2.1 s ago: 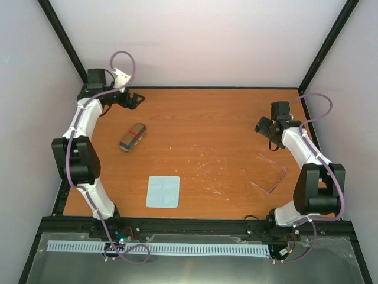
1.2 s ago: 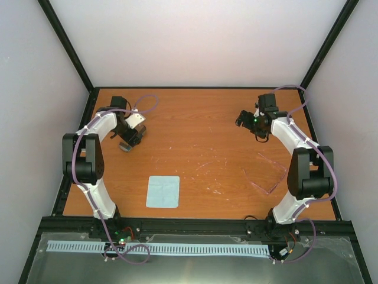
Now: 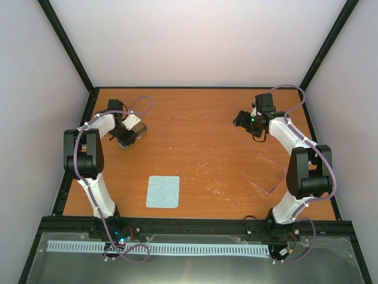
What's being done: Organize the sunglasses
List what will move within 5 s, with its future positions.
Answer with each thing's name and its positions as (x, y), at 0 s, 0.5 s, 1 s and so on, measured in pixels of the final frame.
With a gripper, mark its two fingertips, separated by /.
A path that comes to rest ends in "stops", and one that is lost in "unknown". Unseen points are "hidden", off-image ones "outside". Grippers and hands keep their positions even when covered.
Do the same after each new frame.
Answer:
brown plaid glasses case: (132, 136) (158, 108) (171, 105) (172, 106) (174, 107) (175, 106) (178, 107) (181, 108) (182, 110) (184, 112) (185, 113)
robot's left gripper: (123, 135)/(133, 142) (153, 111)/(157, 114) (169, 110)/(168, 111) (172, 111)/(170, 112) (173, 113)/(171, 114) (175, 112)/(173, 115) (173, 110)/(173, 116) (175, 108)/(179, 118) (175, 110)/(179, 120) (173, 112)/(178, 121) (167, 110)/(173, 119)
robot's right gripper: (234, 122)/(248, 129) (216, 109)/(227, 114) (179, 120)/(189, 111) (175, 110)/(181, 102) (174, 108)/(178, 101) (175, 106)/(177, 102) (179, 107)/(183, 102) (179, 107)/(182, 103) (181, 110)/(184, 106) (184, 112)/(187, 109) (185, 116)/(189, 112)

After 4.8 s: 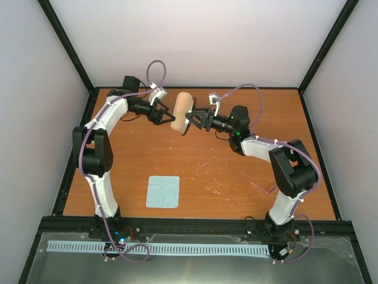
brown plaid glasses case: (184, 113) (187, 114) (192, 132) (191, 141) (194, 141) (199, 141) stops
robot's left gripper: (168, 110)/(174, 119) (164, 106)/(171, 116) (162, 110)/(169, 119) (162, 114)/(169, 123) (162, 118)/(169, 126) (163, 120)/(169, 127) (178, 117)/(181, 121) (180, 125)/(184, 129) (185, 130)/(189, 134) stops
robot's right gripper: (186, 115)/(189, 111) (187, 114)/(193, 112) (188, 125)/(196, 127) (188, 135)/(196, 138) (189, 135)/(198, 138) (190, 135)/(205, 138) (214, 124)/(225, 126) (214, 151)/(214, 151) (211, 154)/(211, 154) (213, 149)/(213, 149) (199, 160)/(199, 160)

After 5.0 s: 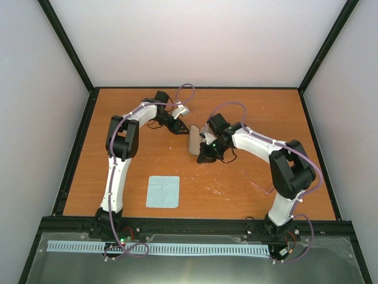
brown plaid glasses case: (200, 140) (199, 141) (201, 136) (203, 131) (204, 130) stops
robot's left gripper: (186, 130)/(189, 133) (186, 130)/(189, 134) (183, 130)/(187, 135) (183, 130)/(187, 134) (176, 126)/(181, 130) (174, 118)/(178, 121) (186, 121)/(189, 124) (188, 129)/(191, 131) (180, 127)/(188, 133) (162, 122)/(166, 128) (147, 155)/(151, 161)
robot's right gripper: (198, 161)/(198, 161) (197, 163)/(197, 163) (208, 156)/(208, 156) (218, 144)/(218, 144) (225, 139)/(226, 139) (226, 141)/(226, 141) (221, 141)/(221, 141) (219, 133)/(219, 133) (225, 132)/(227, 132) (197, 133)/(203, 131) (178, 174)/(182, 171)

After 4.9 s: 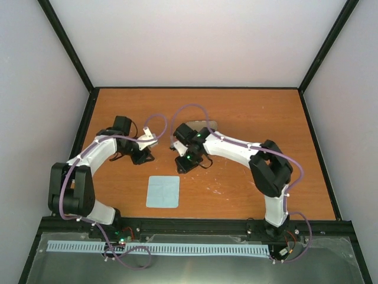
light blue cleaning cloth: (163, 192) (163, 192) (163, 192) (163, 192) (163, 192) (165, 190) (173, 178) (179, 169) stops
robot's left gripper: (150, 153)/(153, 159) (139, 153)/(144, 158) (134, 153)/(139, 157) (134, 153)/(139, 157) (134, 155)/(139, 158) (139, 156)/(143, 160) (149, 152)/(153, 156) (157, 154)/(161, 157) (162, 155)/(165, 158) (166, 154)/(168, 157) (167, 155)/(169, 157)
robot's right gripper: (179, 171)/(184, 168) (177, 176)/(181, 174) (177, 179)/(181, 176) (176, 179)/(180, 177) (178, 179)/(178, 179) (179, 178)/(179, 178) (188, 163)/(188, 163) (193, 156)/(193, 156) stops

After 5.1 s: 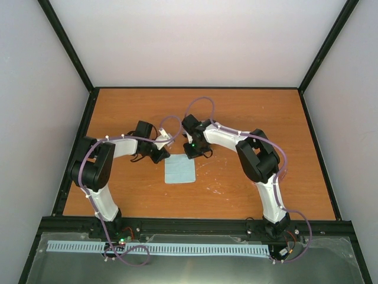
robot's left gripper: (169, 156)/(169, 156) (169, 156)/(169, 156) (171, 148)/(171, 148) (171, 148)/(171, 148) (171, 155)/(171, 155) (170, 160)/(170, 160) (168, 167)/(169, 169) (166, 164)/(170, 170) (167, 162)/(171, 168) (163, 151)/(168, 156) (163, 152)/(168, 157)
robot's right gripper: (193, 156)/(193, 156) (194, 155)/(194, 155) (196, 154)/(196, 154) (196, 151)/(196, 151) (196, 158)/(196, 158) (193, 164)/(193, 164) (193, 169)/(193, 169) (193, 176)/(196, 175) (197, 167)/(203, 165) (193, 165)/(200, 163) (194, 166)/(199, 164)

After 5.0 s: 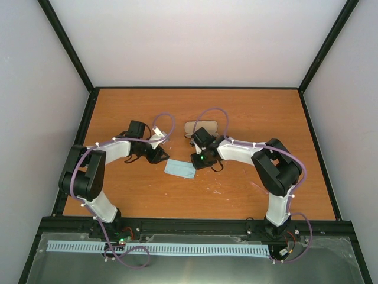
light blue cleaning cloth: (180, 169) (180, 169) (180, 169) (180, 169) (180, 169) (182, 167) (185, 161) (190, 151) (195, 141) (200, 135) (201, 134)
robot's left gripper: (163, 152)/(168, 157) (163, 153)/(168, 160) (164, 153)/(169, 159) (166, 155)/(170, 161) (169, 160)/(170, 161) (170, 162)/(170, 162) (174, 153)/(174, 153) (178, 146)/(178, 146) (183, 136)/(183, 136) (188, 129)/(188, 129) (189, 128)/(189, 128)
robot's right gripper: (194, 165)/(199, 164) (194, 164)/(194, 164) (194, 164)/(194, 164) (194, 164)/(194, 164) (195, 164)/(195, 164) (196, 162)/(196, 162) (200, 157)/(200, 157) (203, 149)/(203, 149) (209, 140)/(209, 140) (212, 128)/(212, 128) (213, 127)/(213, 127)

